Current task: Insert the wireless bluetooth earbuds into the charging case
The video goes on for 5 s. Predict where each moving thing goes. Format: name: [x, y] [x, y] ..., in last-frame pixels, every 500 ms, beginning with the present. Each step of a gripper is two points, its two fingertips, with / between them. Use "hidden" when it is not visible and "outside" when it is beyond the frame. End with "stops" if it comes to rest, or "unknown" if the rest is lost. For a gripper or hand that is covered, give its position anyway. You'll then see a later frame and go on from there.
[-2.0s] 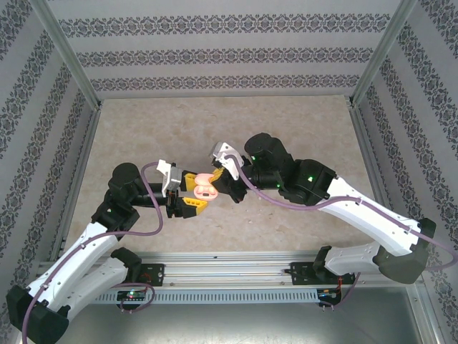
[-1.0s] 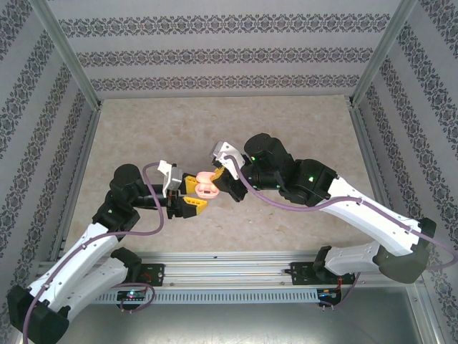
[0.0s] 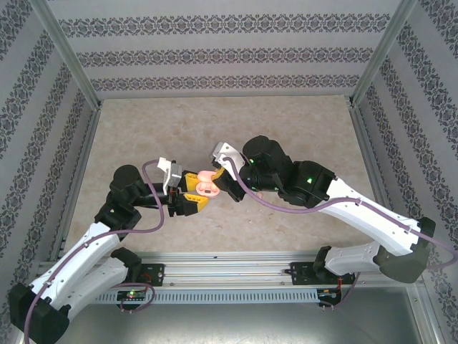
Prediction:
pink charging case: [208, 184] [207, 184] [206, 184] [206, 184] [205, 182] [200, 184] [193, 191] [190, 196] stops
robot's left gripper: [208, 185]/[208, 198] [208, 183]/[208, 199] [209, 186]/[209, 196] [208, 187]/[208, 195] [207, 185]/[208, 192] [202, 186]/[203, 194] [194, 194]/[196, 202] [192, 199]/[193, 206] stops
robot's right gripper: [213, 178]/[214, 176] [212, 177]/[213, 176] [212, 177]/[212, 176] [210, 181]/[214, 174] [208, 181]/[216, 168] [234, 145]/[247, 142] [212, 166]/[221, 166] [190, 183]/[199, 180] [192, 186]/[201, 182] [194, 187]/[199, 185] [199, 189]/[202, 188]

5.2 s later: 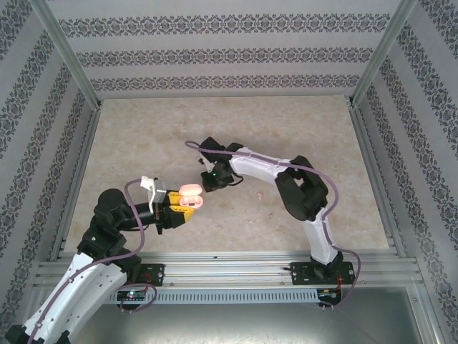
pink charging case: [191, 197] [198, 188] [209, 183] [213, 179] [211, 178] [210, 178] stops
robot's left gripper: [192, 200]/[194, 207] [198, 191]/[200, 198] [210, 185]/[212, 192] [213, 181]/[216, 188] [212, 180]/[215, 187] stops
robot's right gripper: [209, 189]/[212, 188] [233, 177]/[236, 177] [252, 175]/[256, 175] [230, 177]/[233, 177] [212, 178]/[215, 178] [207, 178]/[211, 177] [206, 182]/[210, 181] [206, 181]/[210, 180] [202, 183]/[211, 181] stops

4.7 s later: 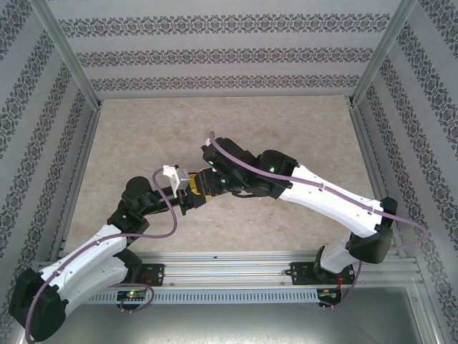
robot's right gripper: [200, 183]/[210, 180] [200, 183]/[209, 181] [201, 182]/[208, 181] [204, 182]/[207, 181] [201, 183]/[209, 181] [201, 178]/[210, 176] [248, 170]/[257, 171] [264, 193]/[271, 196] [260, 195]/[268, 195] [254, 193]/[261, 192] [254, 197]/[262, 196]

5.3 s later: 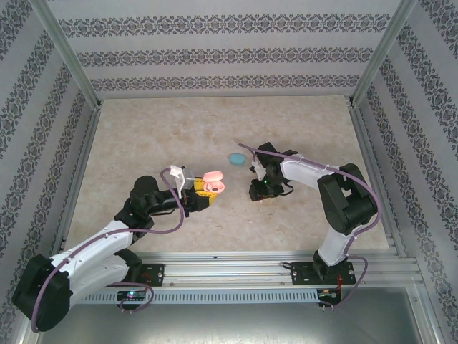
robot's right gripper: [254, 199]/[262, 198] [255, 198]/[262, 198] [258, 199]/[266, 195] [254, 197]/[261, 192] [255, 202]/[261, 197] [258, 201]/[261, 199] [261, 191]/[264, 189] [246, 180]/[250, 178] [226, 179]/[231, 177] [225, 182]/[230, 181] [224, 184]/[228, 182]

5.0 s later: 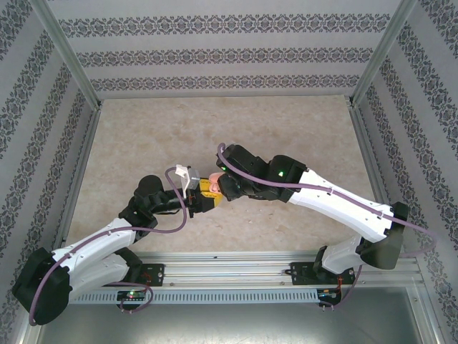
pink charging case: [219, 184] [219, 185] [218, 184] [218, 183] [218, 183] [218, 183] [216, 181] [215, 176] [238, 169] [253, 166] [253, 171]
robot's left gripper: [220, 187]/[222, 194] [220, 188]/[222, 194] [219, 187]/[221, 194] [219, 186]/[221, 193] [218, 184]/[220, 191] [217, 183]/[219, 190] [217, 180]/[219, 186] [217, 176]/[220, 182] [209, 174]/[215, 187] [197, 181]/[206, 194] [198, 188]/[207, 199]
robot's right gripper: [224, 184]/[228, 182] [223, 187]/[229, 184] [221, 188]/[230, 184] [231, 170]/[242, 168] [220, 164]/[230, 163] [226, 176]/[236, 178] [215, 173]/[223, 180] [213, 172]/[216, 176] [224, 166]/[226, 170] [254, 161]/[257, 166] [255, 167]/[259, 171]

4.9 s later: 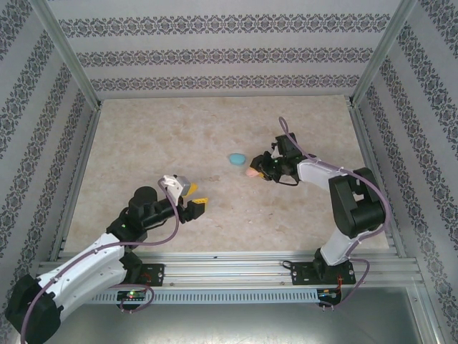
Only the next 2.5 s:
robot's left gripper: [198, 187]/[207, 199] [198, 186]/[208, 196] [188, 176]/[200, 186] [161, 167]/[179, 173] [137, 175]/[164, 179] [138, 170]/[164, 175]
robot's right gripper: [251, 167]/[256, 171] [252, 163]/[256, 167] [255, 161]/[266, 168] [278, 152]/[298, 158] [299, 172]/[325, 175] [296, 169]/[321, 169]

